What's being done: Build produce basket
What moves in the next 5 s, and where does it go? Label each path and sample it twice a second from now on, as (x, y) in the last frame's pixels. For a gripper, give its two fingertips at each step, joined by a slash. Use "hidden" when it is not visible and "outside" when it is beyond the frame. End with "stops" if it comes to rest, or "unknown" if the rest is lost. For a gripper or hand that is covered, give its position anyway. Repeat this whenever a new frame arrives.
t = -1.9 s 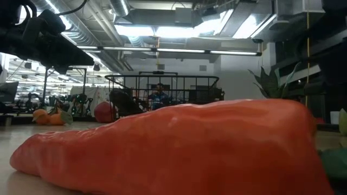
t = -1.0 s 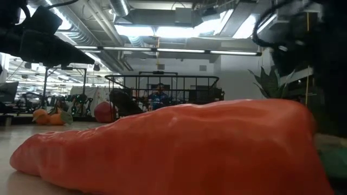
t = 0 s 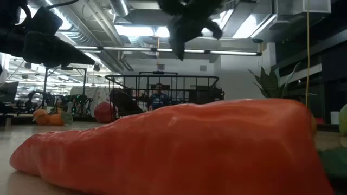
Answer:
robot's left gripper: (93, 60)/(92, 60) (93, 61)/(93, 61) (93, 61)/(93, 61) (93, 61)/(93, 61) (93, 61)/(93, 61) (93, 61)/(93, 61) (94, 59)/(94, 58) (94, 40)/(94, 38) (81, 57)/(84, 54) (68, 77)/(73, 76) (54, 94)/(60, 97)
robot's right gripper: (166, 43)/(169, 44) (149, 67)/(155, 69) (145, 66)/(157, 71) (162, 44)/(174, 51) (187, 37)/(197, 45) (183, 28)/(194, 39) stops

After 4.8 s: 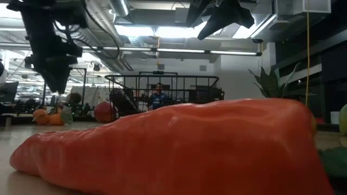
orange cluster with leaves: (52, 117) (53, 117) (53, 117) (64, 107) (75, 97) (86, 87) (104, 79) (121, 72) (137, 65) (142, 64) (153, 89)
robot's left gripper: (57, 90)/(62, 92) (55, 99)/(61, 103) (55, 105)/(61, 109) (57, 106)/(60, 108) (62, 107)/(62, 107) (90, 78)/(90, 78) (131, 54)/(131, 54) (137, 53)/(137, 53) (135, 59)/(135, 59) (141, 59)/(141, 58) (145, 57)/(143, 55)

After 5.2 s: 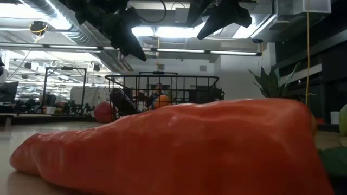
orange cluster with leaves: (160, 105) (154, 110) stops
robot's left gripper: (144, 59)/(143, 57) (125, 52)/(124, 49) (122, 53)/(120, 50) (121, 53)/(120, 50) (115, 57)/(114, 53) (114, 56)/(115, 53) (105, 61)/(106, 58) stops
robot's right gripper: (182, 27)/(193, 37) (182, 27)/(193, 37) (181, 26)/(192, 37) (181, 26)/(192, 36) (181, 26)/(192, 36) (181, 26)/(192, 37) (179, 26)/(191, 38) (202, 22)/(212, 38) (335, 60)/outside outside outside

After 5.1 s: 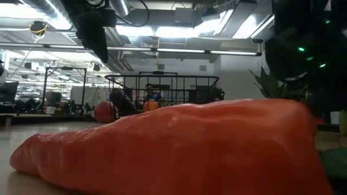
green pear: (346, 120) (342, 118) (341, 118) (341, 118) (327, 118) (325, 118) (321, 118) stops
robot's right gripper: outside (312, 108)/(329, 101) outside outside (312, 123)/(333, 121) (339, 116)/outside (296, 123)/(316, 121) (288, 127)/(307, 126) (293, 130)/(313, 129) (309, 132)/(328, 128) (346, 137)/outside

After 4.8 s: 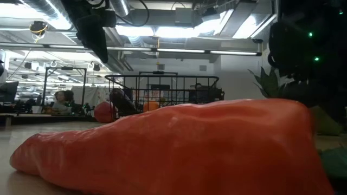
green pear: (319, 119) (319, 119) (319, 119) (319, 119) (309, 115) (269, 97) (232, 78) (196, 59) (166, 45) (162, 49) (163, 53)
robot's left gripper: (106, 62)/(106, 60) (106, 62)/(106, 60) (106, 62)/(107, 60) (106, 62)/(106, 60) (106, 62)/(106, 60) (106, 62)/(107, 60) (106, 62)/(106, 60) (106, 62)/(106, 60) (109, 60)/(109, 59) (114, 57)/(115, 56) (113, 62)/(113, 61)
robot's right gripper: (335, 127)/outside outside (340, 143)/outside (338, 143)/(345, 141) (337, 141)/(337, 141) (285, 104)/(285, 104) (249, 69)/(249, 69) (198, 52)/(198, 52) (175, 65)/(175, 65) (173, 65)/(173, 65) (171, 71)/(171, 71)

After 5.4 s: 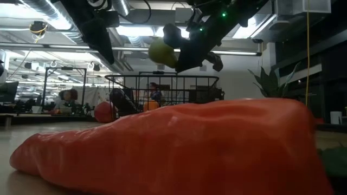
green pear: (163, 53) (158, 80) (160, 102) stops
robot's right gripper: (172, 69)/(172, 69) (169, 68)/(175, 71) (160, 53)/(166, 57) (162, 15)/(168, 25) outside/(179, 9) outside/(179, 9) outside/(185, 1) outside outside outside outside

